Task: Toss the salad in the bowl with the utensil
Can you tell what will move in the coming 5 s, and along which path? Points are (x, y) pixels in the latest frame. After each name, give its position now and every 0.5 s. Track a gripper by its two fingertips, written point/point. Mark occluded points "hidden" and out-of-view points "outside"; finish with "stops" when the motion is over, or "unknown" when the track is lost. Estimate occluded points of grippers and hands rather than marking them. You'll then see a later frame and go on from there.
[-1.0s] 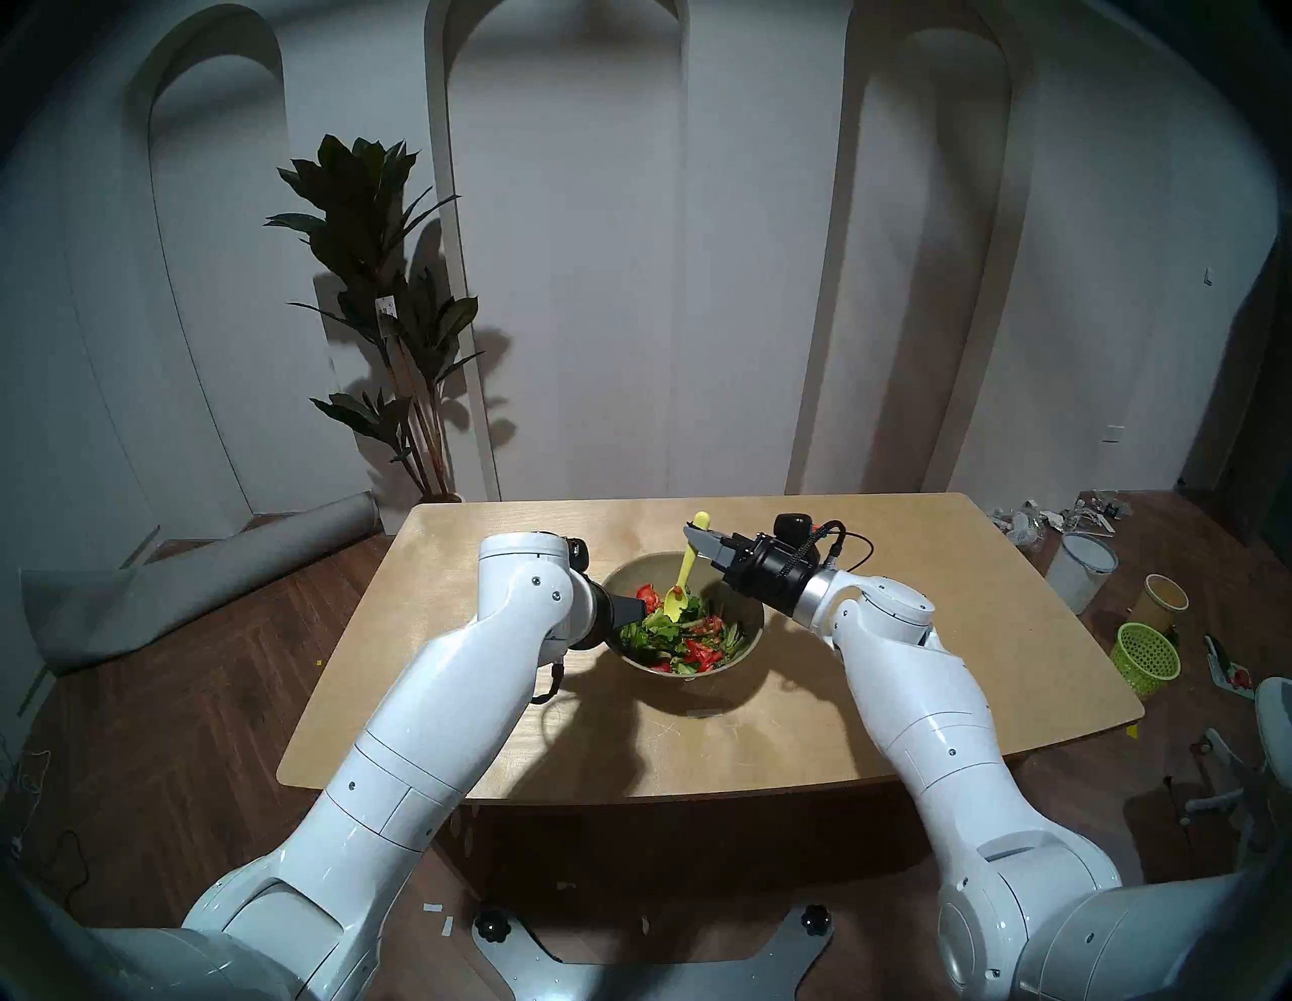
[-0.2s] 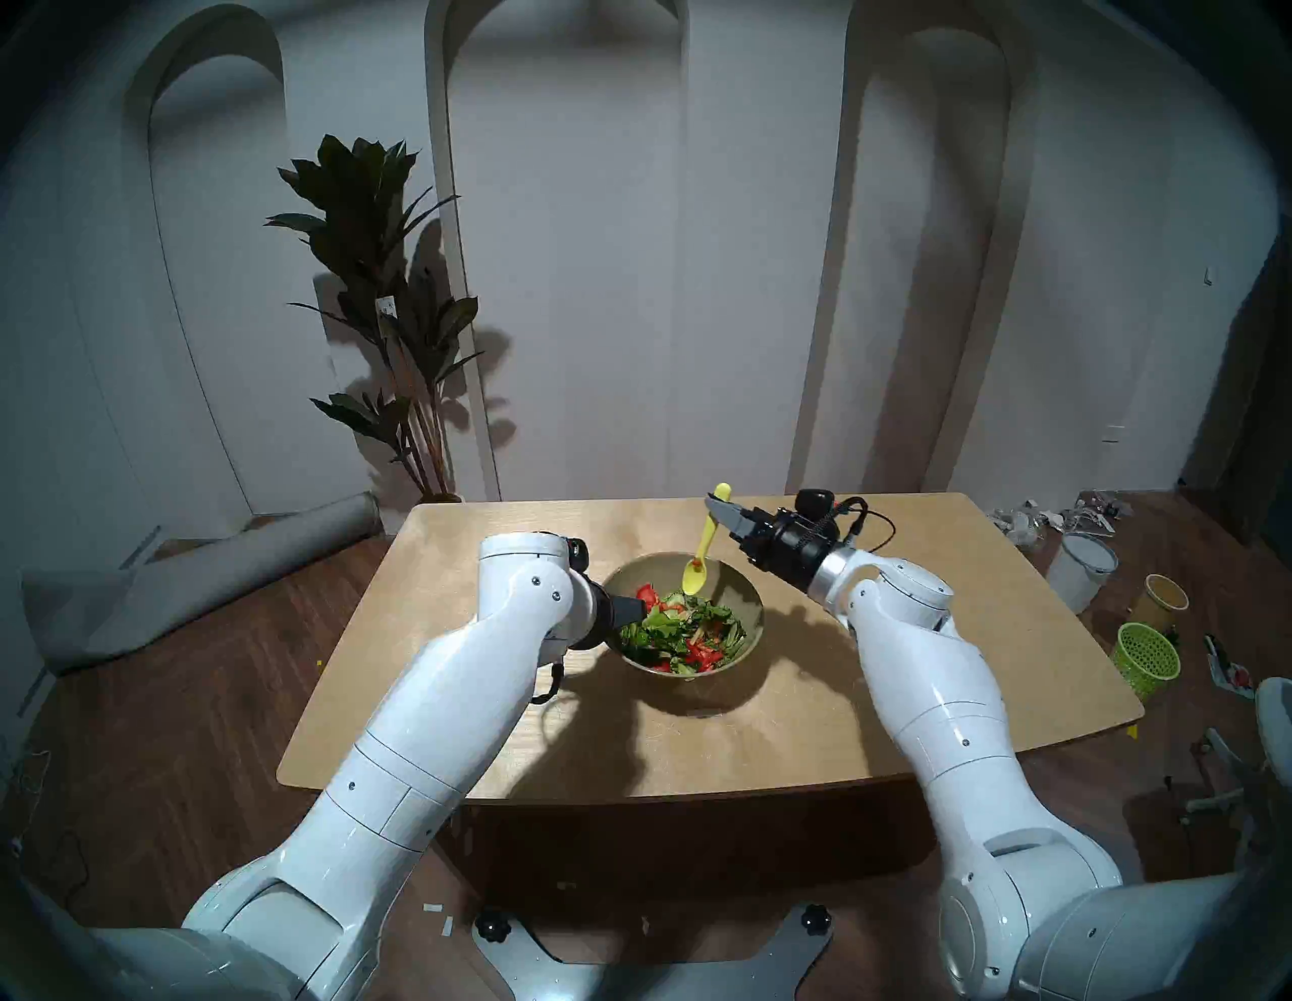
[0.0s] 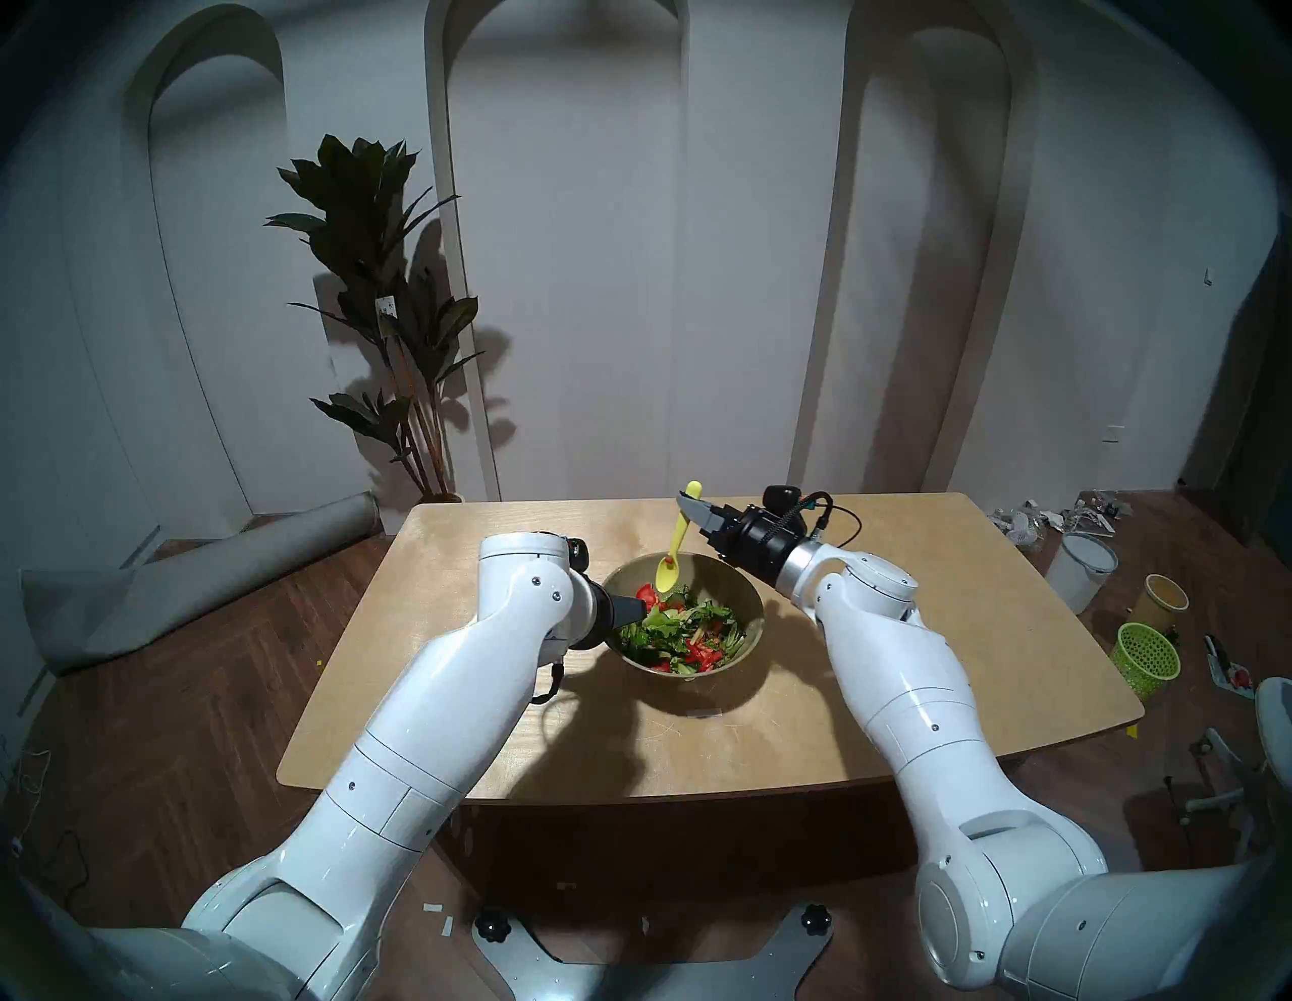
yellow plastic spoon: (676, 541) (643, 557) (658, 579) (715, 585) (760, 587) (756, 577) (753, 567) (761, 561) (774, 557) stops
robot's left gripper: (604, 620)/(606, 620) (604, 620)/(606, 620) (604, 620)/(606, 620) (604, 620)/(606, 620) (604, 621)/(606, 620) (604, 620)/(606, 620) (604, 621)/(606, 620) (604, 621)/(606, 620) (604, 620)/(606, 620) (601, 629)/(616, 628) (580, 618)/(636, 612)
robot's right gripper: (676, 502)/(675, 502) (627, 528)/(627, 528) (658, 552)/(657, 553) (726, 576)/(725, 577) (778, 559)/(777, 559) (771, 535)/(771, 535) (778, 528)/(777, 527) (773, 539)/(772, 538) (813, 529)/(812, 529) stops

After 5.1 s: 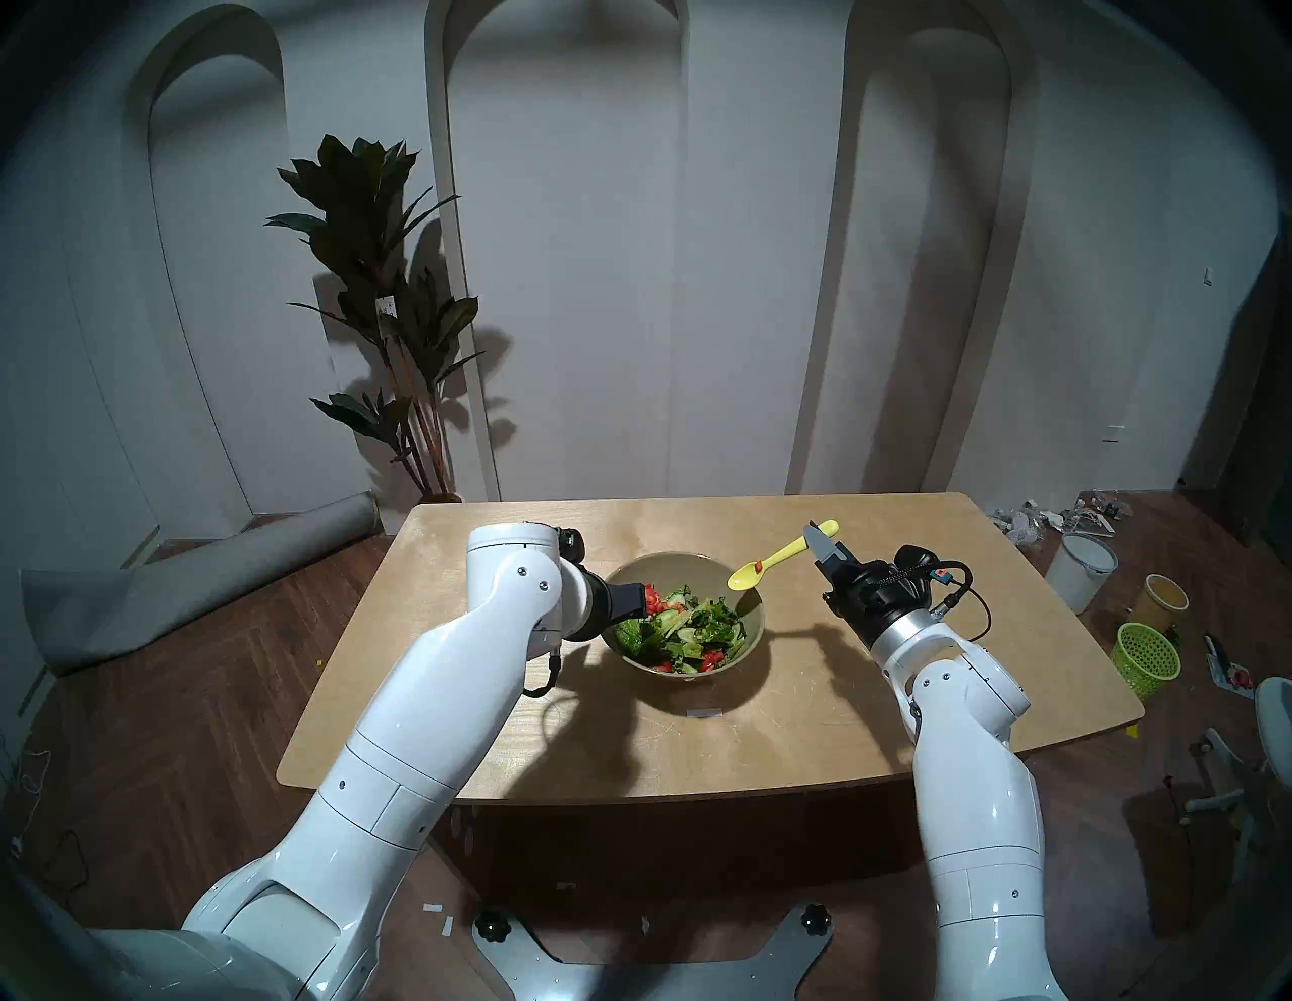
yellow plastic spoon: (777, 557) (764, 574) (751, 582) (739, 586) (730, 588) (723, 591) (723, 599) (723, 607) stops
robot's left gripper: (578, 613)/(634, 607) (559, 597)/(615, 588) (549, 597)/(605, 586) (543, 596)/(598, 583) (544, 597)/(599, 584) (548, 599)/(602, 586) (550, 602)/(604, 589) (553, 602)/(608, 591) (518, 572)/(575, 561) (488, 571)/(545, 567) (484, 539)/(542, 542)
robot's right gripper: (803, 532)/(802, 532) (788, 551)/(787, 551) (769, 553)/(768, 552) (764, 557)/(764, 556) (759, 564)/(758, 563) (766, 575)/(740, 561) (776, 574)/(746, 557) (803, 553)/(773, 536) (848, 522)/(816, 508) (842, 532)/(798, 532) (865, 541)/(817, 539)

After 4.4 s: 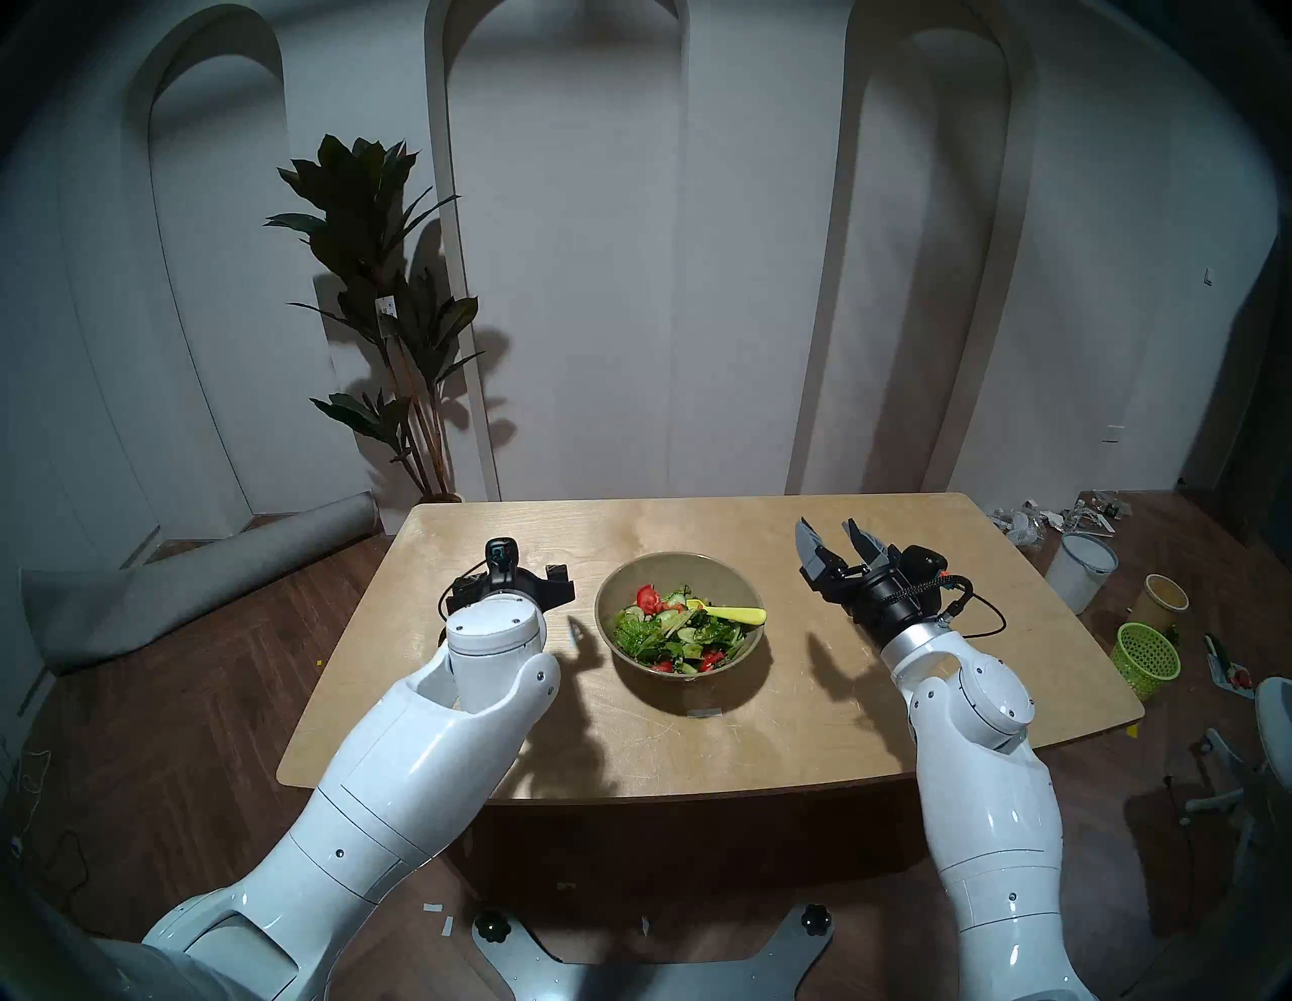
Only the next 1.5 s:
robot's left gripper: (488, 573)/(545, 567) (485, 544)/(544, 546) (483, 517)/(541, 520) (481, 507)/(538, 510)
robot's right gripper: (839, 529)/(797, 528) (863, 541)/(815, 539) (871, 532)/(820, 529) (880, 521)/(827, 517)

